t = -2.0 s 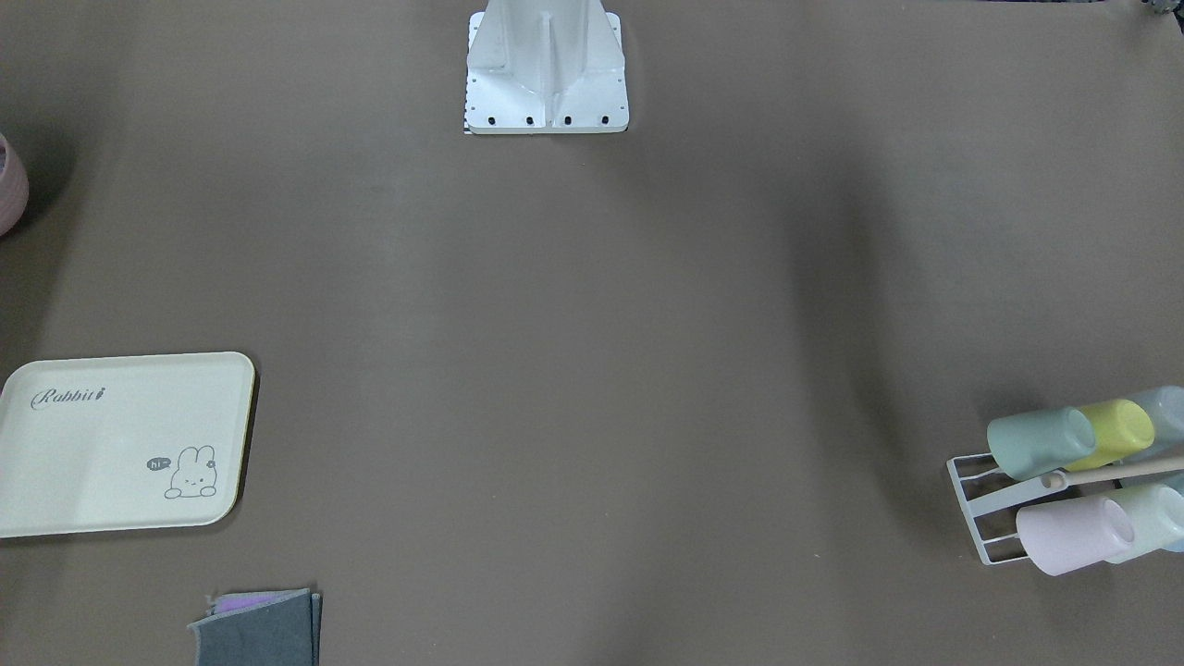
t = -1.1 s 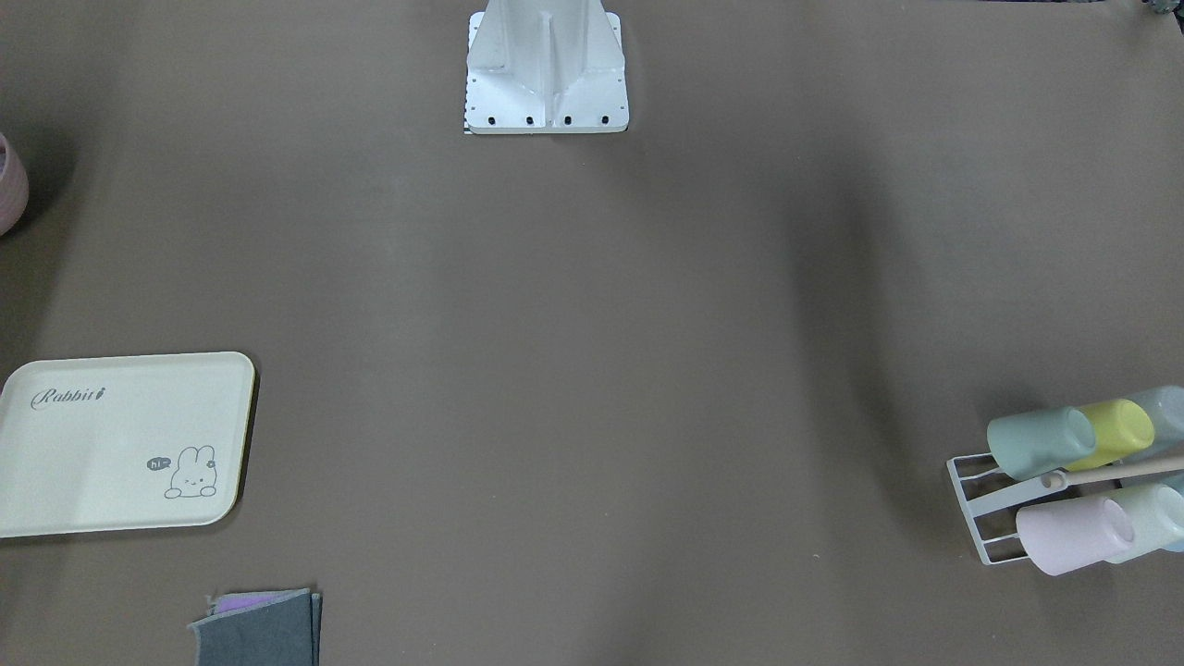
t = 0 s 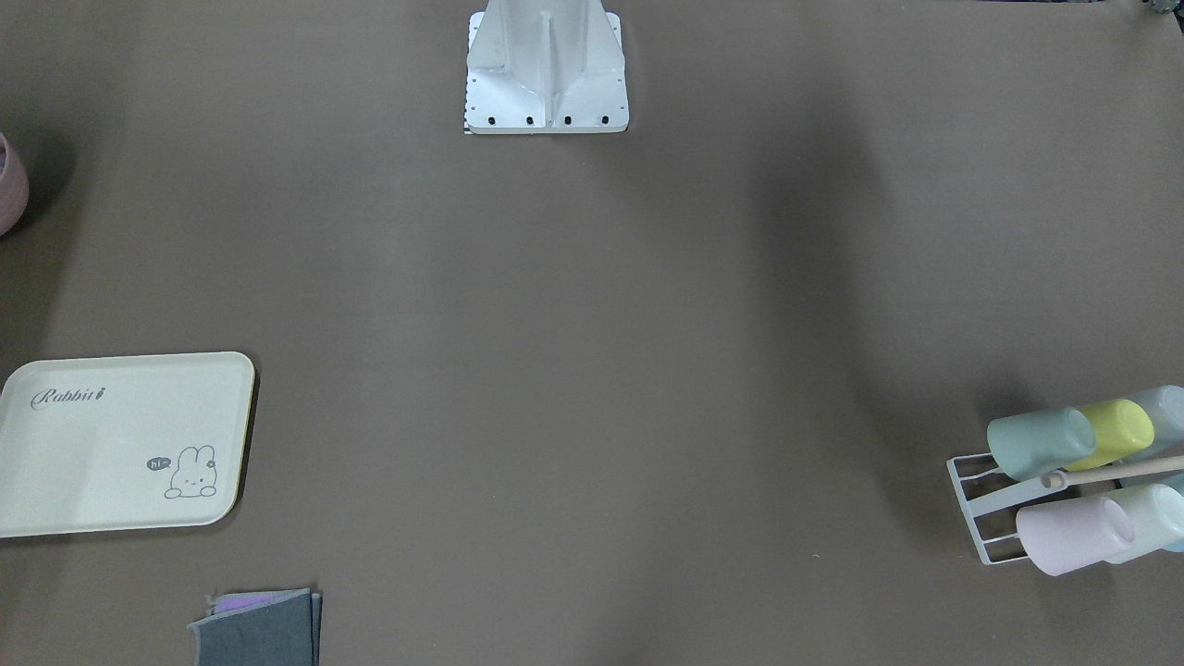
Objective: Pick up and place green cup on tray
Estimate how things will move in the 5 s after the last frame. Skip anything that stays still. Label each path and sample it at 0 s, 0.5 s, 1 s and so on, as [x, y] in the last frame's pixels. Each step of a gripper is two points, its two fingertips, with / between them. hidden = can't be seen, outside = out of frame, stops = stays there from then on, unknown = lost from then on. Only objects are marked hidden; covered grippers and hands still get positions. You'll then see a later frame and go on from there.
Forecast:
robot's left gripper: outside outside outside/[1177, 201] [1133, 194]/[1143, 217] [1112, 193]/[1141, 216] [1109, 211]/[1143, 236] [1120, 227]/[1156, 253] [1118, 213]/[1146, 234] [1105, 192]/[1132, 209] [1088, 189]/[1140, 201] [1045, 205]/[1116, 217]
robot's right gripper: outside outside outside [8, 388]/outside [28, 392]/outside [30, 400]/outside [33, 406]/outside [34, 412]/outside [28, 415]/[4, 419] [21, 415]/[16, 416] [18, 414]/[13, 415]

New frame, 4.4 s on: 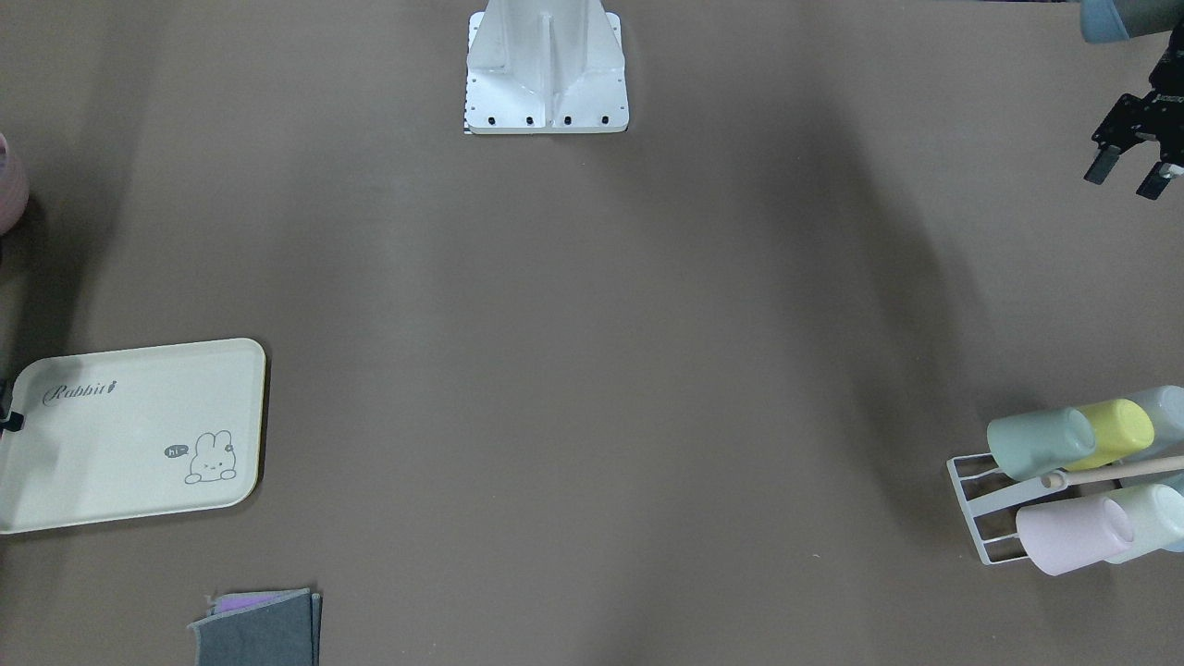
white rabbit tray: [130, 435] [132, 434] [134, 433] [220, 433] [339, 434] [458, 435] [512, 412] [548, 388] stops
robot's left gripper: [1092, 186]/[1141, 199] [1047, 205]/[1117, 216] [1045, 209]/[1110, 219] [1049, 199]/[1050, 197] [1071, 187]/[1038, 185] [1094, 182]/[1055, 181] [1113, 190]/[1063, 192] [1112, 194]/[1051, 191] [1082, 234]/[1012, 225] [1068, 259]/[990, 240] [1122, 294]/[1037, 265]
robot's right gripper: [20, 415]/[16, 416] [19, 414]/[15, 415] [3, 410]/outside [22, 412]/[18, 413] [151, 421]/[147, 422] [340, 411]/[336, 412] [417, 385]/[414, 386] [439, 362]/[436, 363] [444, 353]/[441, 353] stops

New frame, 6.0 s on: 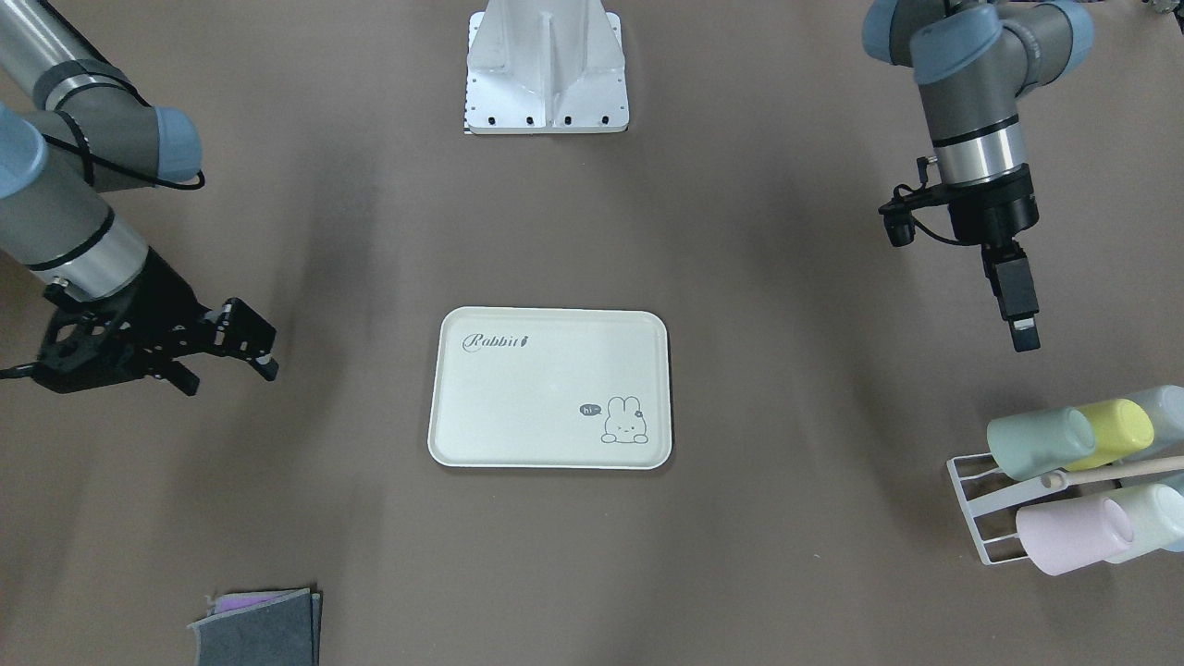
robot's left gripper: [1028, 348]/[1016, 320] [1014, 368]/[1022, 340] [998, 398]/[1008, 369] [989, 412]/[1002, 383] [977, 426]/[997, 398] [986, 436]/[1004, 410] [998, 441]/[1015, 414] [1002, 453]/[1018, 425] [1006, 458]/[1022, 429] stops
robot's right gripper: [275, 366]/[202, 380] [66, 354]/outside outside outside outside outside outside outside outside stops

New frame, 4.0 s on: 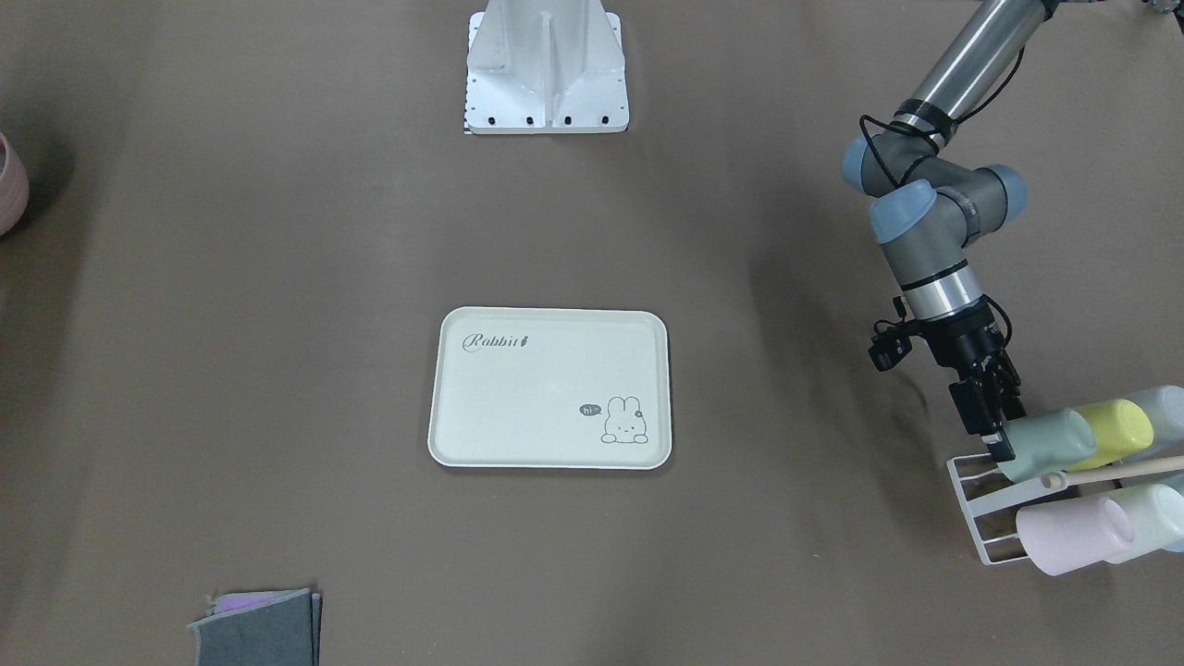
green cup: [1040, 442] [1040, 442] [1040, 442] [1040, 443] [1040, 444] [1039, 444] [1038, 443] [1039, 442] [1049, 440] [1062, 435] [1076, 425]
robot's left gripper: [1006, 459]/[1022, 429] [1008, 462]/[1024, 433] [1010, 465]/[1025, 436] [1007, 469]/[1022, 441] [1009, 470]/[1024, 442] [1005, 473]/[1023, 446] [1004, 474]/[1022, 448] [1006, 475]/[1026, 451] [1013, 475]/[1035, 452] [1028, 468]/[1050, 446] [1041, 456]/[1063, 435]

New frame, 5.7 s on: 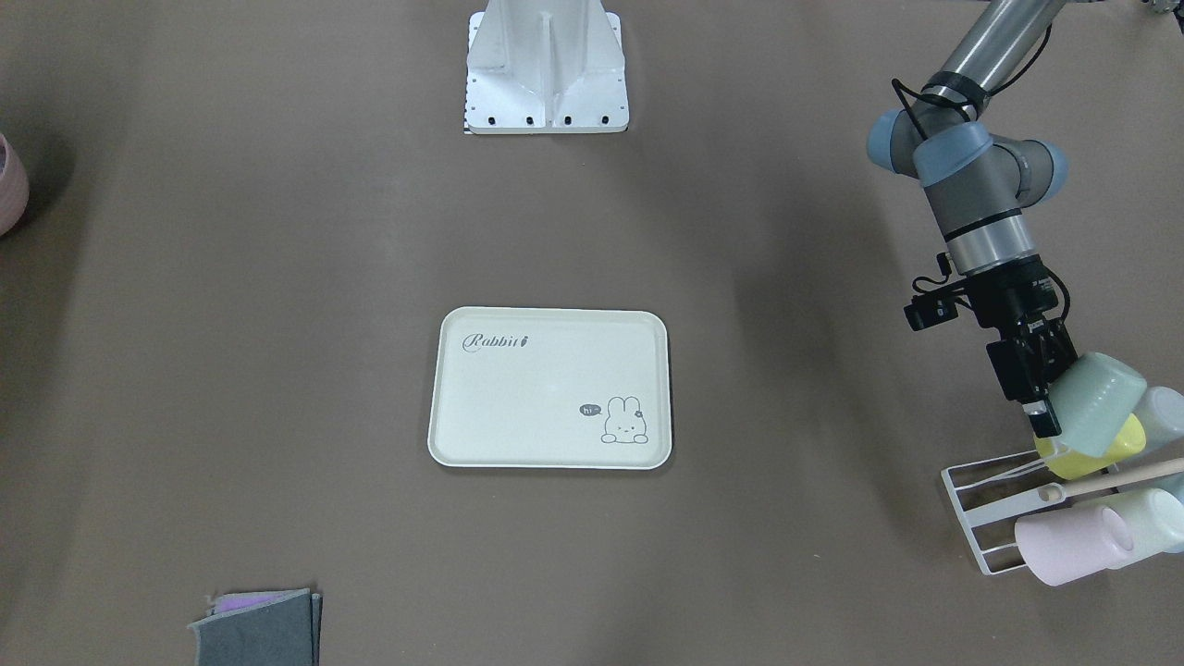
green cup: [1092, 403] [1068, 408] [1015, 410] [888, 410] [777, 402] [710, 376] [650, 354] [626, 356] [601, 358] [581, 358] [562, 357]
robot's left gripper: [1051, 434]/[1077, 417] [1044, 431]/[1069, 416] [980, 443]/[999, 433] [860, 441]/[865, 433] [739, 419]/[742, 410] [673, 389]/[674, 380] [624, 367]/[621, 355] [602, 364]/[590, 349] [588, 365]/[565, 347] [576, 377]/[545, 357] [547, 366]/[510, 344]

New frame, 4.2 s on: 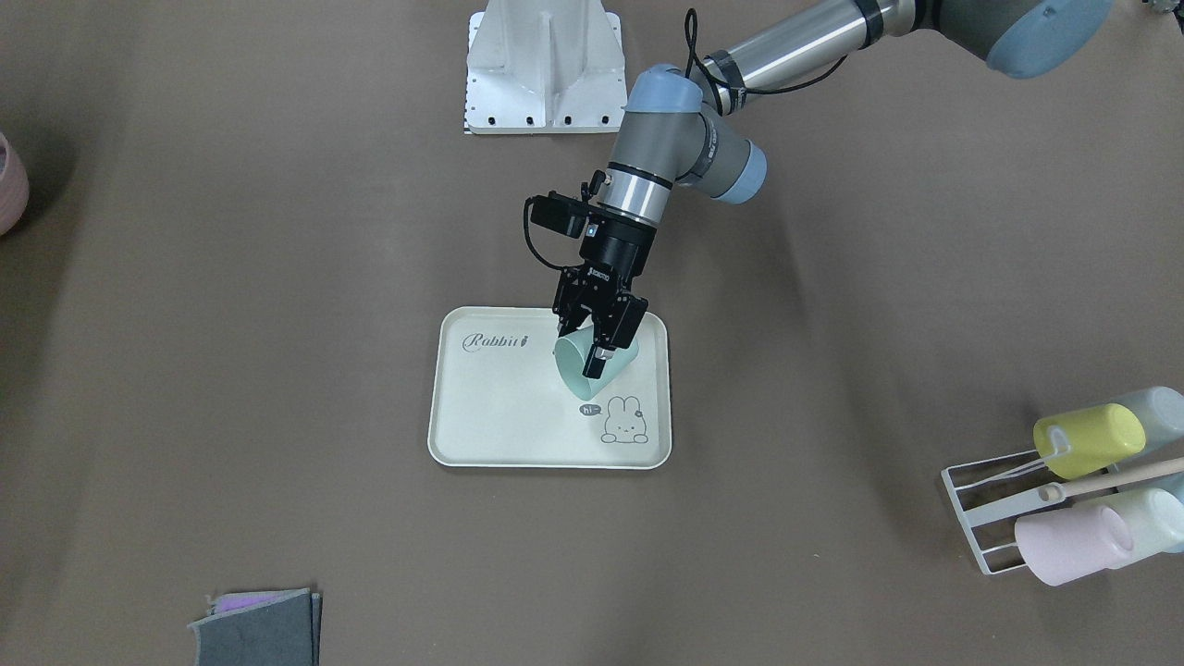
green cup: [594, 359] [575, 358] [556, 356] [541, 356] [548, 361] stops
robot's left gripper: [589, 373]/[563, 355] [563, 373]/[530, 353] [544, 365]/[507, 343] [550, 371]/[514, 349] [559, 377]/[523, 355] stops

